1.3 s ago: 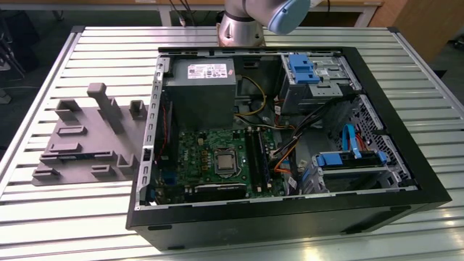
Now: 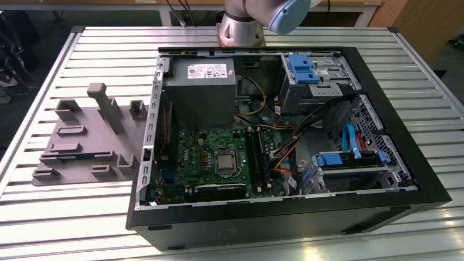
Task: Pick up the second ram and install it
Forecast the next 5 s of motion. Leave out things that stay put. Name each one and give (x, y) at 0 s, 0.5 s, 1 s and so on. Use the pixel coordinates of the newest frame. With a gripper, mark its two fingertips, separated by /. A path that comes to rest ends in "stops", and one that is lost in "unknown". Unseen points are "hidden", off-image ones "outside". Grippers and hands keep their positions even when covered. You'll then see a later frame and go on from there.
gripper: (29, 89)/(27, 97) (33, 90)/(30, 100) (34, 94)/(31, 104) (34, 101)/(31, 111) (35, 107)/(32, 117) (35, 107)/(32, 118) (37, 109)/(34, 119) (41, 111)/(38, 121) stops

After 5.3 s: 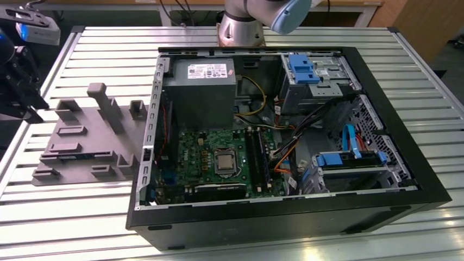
gripper: (45, 113)/(40, 126) (49, 116)/(43, 129) (50, 117)/(44, 130) (50, 117)/(44, 130) (51, 117)/(45, 131) (52, 119)/(46, 133) (54, 122)/(48, 136) (56, 125)/(50, 138) (57, 128)/(52, 141) (59, 131)/(53, 144) (60, 134)/(55, 147)

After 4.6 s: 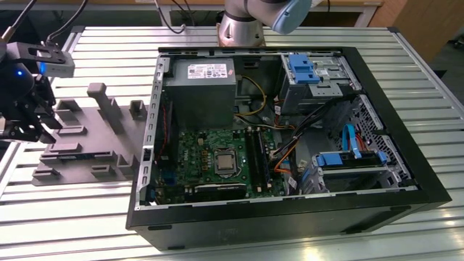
gripper: (59, 132)/(54, 145) (60, 135)/(55, 148) (63, 136)/(57, 149) (64, 139)/(59, 152) (66, 142)/(61, 155) (66, 142)/(61, 155) (66, 142)/(61, 155) (67, 143)/(62, 156) stops

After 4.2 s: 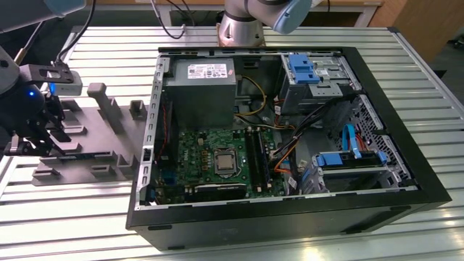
gripper: (68, 145)/(63, 158) (68, 145)/(63, 158) (69, 146)/(64, 159) (71, 149)/(67, 161) (73, 150)/(68, 163) (73, 150)/(68, 163) (74, 152)/(70, 164) (75, 153)/(71, 165) (75, 155)/(72, 164) (75, 157)/(73, 162) (74, 159)/(74, 161)

